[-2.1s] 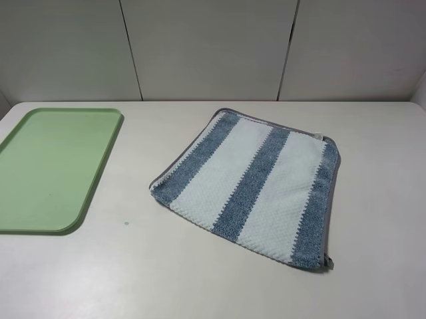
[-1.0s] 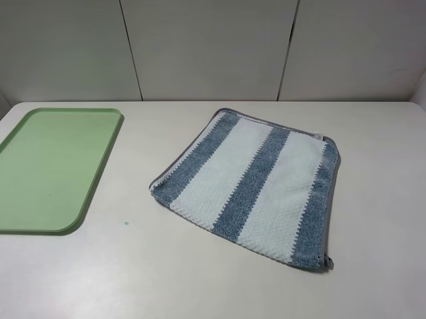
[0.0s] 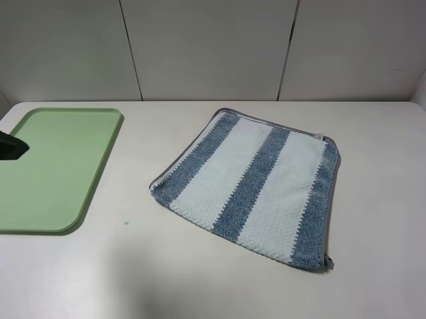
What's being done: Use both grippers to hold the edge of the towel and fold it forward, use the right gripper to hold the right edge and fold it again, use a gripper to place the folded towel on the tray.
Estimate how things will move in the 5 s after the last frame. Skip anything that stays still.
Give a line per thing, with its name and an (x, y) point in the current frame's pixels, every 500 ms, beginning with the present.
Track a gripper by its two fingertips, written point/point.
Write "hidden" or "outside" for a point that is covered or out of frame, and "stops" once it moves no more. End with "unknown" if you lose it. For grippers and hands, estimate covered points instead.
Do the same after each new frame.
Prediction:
left gripper: (29, 148)/(0, 93) (58, 176)/(40, 117) (88, 203)/(81, 141) (123, 201)/(123, 144) (157, 184)/(162, 139) (163, 191)/(172, 152) (151, 194)/(168, 158) (159, 200)/(176, 163) (158, 204)/(173, 165) (153, 211)/(169, 173) (158, 206)/(175, 171)
right gripper: outside outside (355, 215)/(384, 159) (350, 218)/(377, 161) (340, 225)/(365, 167) (325, 242)/(344, 183) (310, 268)/(316, 213) (302, 275)/(308, 222) (296, 282)/(302, 230) (292, 291)/(298, 239) (291, 291)/(297, 240)

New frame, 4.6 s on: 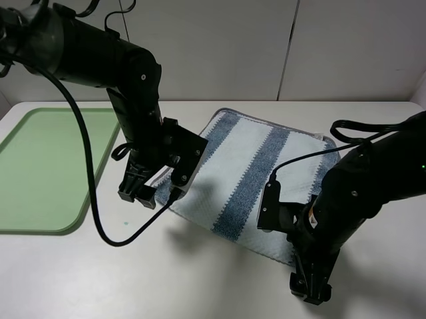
blue and white striped towel: (253, 185) (253, 185) (253, 185) (253, 185) (252, 186) (250, 187) (248, 187) (247, 188) (245, 191) (244, 194) (246, 203)
left gripper: (154, 209)/(171, 172) (160, 205)/(176, 170) (160, 214)/(177, 179) (161, 223)/(178, 188) (163, 220)/(175, 194) (165, 210)/(171, 199) (166, 206)/(169, 200) (165, 207)/(168, 201) (158, 206)/(162, 200) (152, 203)/(156, 197) (150, 217)/(154, 211)
right gripper: (292, 291)/(298, 240) (291, 291)/(297, 240) (291, 291)/(297, 240) (290, 291)/(297, 240) (289, 281)/(294, 244) (287, 265)/(290, 250) (286, 257)/(288, 250) (286, 254)/(288, 247) (299, 255)/(301, 247) (314, 256)/(316, 248) (331, 260)/(334, 252)

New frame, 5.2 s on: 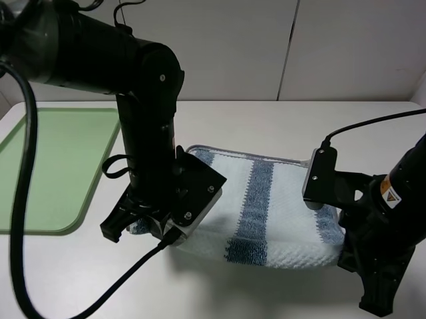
blue and white striped towel: (247, 208) (254, 217) (253, 216) (247, 210) (243, 207) (243, 204) (244, 200) (245, 202) stops
left gripper: (149, 227)/(154, 221) (142, 224)/(146, 218) (143, 215)/(147, 209) (150, 192)/(154, 186) (154, 178)/(158, 173) (163, 175)/(167, 170) (169, 171)/(173, 165) (176, 166)/(180, 149) (182, 159)/(186, 129) (186, 137)/(181, 99) (189, 116)/(176, 68)
right gripper: (339, 263)/(341, 255) (354, 273)/(358, 264) (355, 258)/(358, 249) (342, 231)/(344, 223) (330, 209)/(332, 201) (315, 190)/(317, 183) (315, 177)/(317, 170) (315, 184)/(320, 163) (314, 193)/(324, 158) (312, 194)/(330, 164) (310, 195)/(335, 170)

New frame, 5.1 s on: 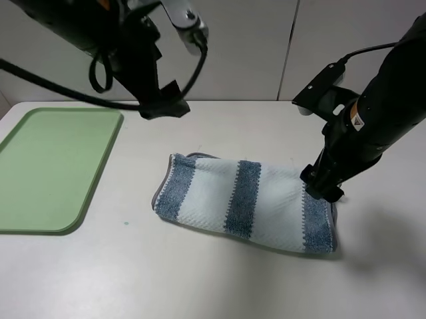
left gripper: (190, 110)/(174, 61) (130, 68)/(106, 27) outside outside outside outside outside outside outside outside outside
right gripper: (310, 195)/(337, 171) (296, 203)/(334, 180) (284, 203)/(330, 181) (281, 201)/(329, 179) (276, 195)/(335, 177) (281, 172)/(344, 166) (294, 167)/(354, 161) (287, 190)/(342, 183) (289, 190)/(343, 187) (291, 201)/(342, 199) (293, 212)/(342, 210)

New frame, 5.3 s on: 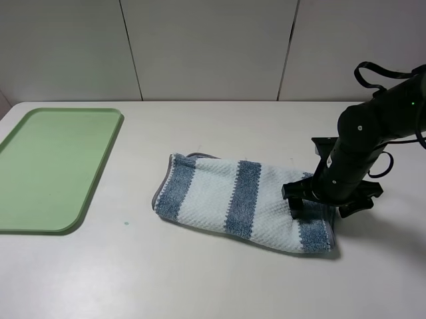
blue and white striped towel: (246, 203) (247, 203) (247, 202) (254, 201) (288, 197) (311, 190) (318, 185) (311, 186) (304, 187) (293, 189) (276, 191)
right gripper: (294, 219)/(341, 217) (296, 217)/(329, 215) (298, 215)/(317, 214) (306, 211)/(313, 210) (339, 196)/(346, 194) (363, 178)/(370, 176) (363, 167)/(371, 165) (347, 167)/(354, 165) (334, 169)/(342, 167) (318, 168)/(325, 166) (288, 167)/(295, 165)

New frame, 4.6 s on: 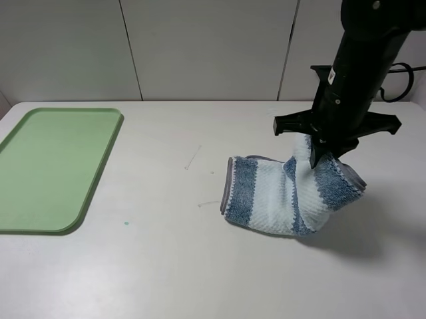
blue and white striped towel: (289, 189) (272, 191) stops
right gripper: (313, 168)/(319, 166) (279, 166)/(287, 165) (257, 169)/(300, 166) (244, 161)/(300, 158) (275, 144)/(337, 132) outside outside outside outside outside outside

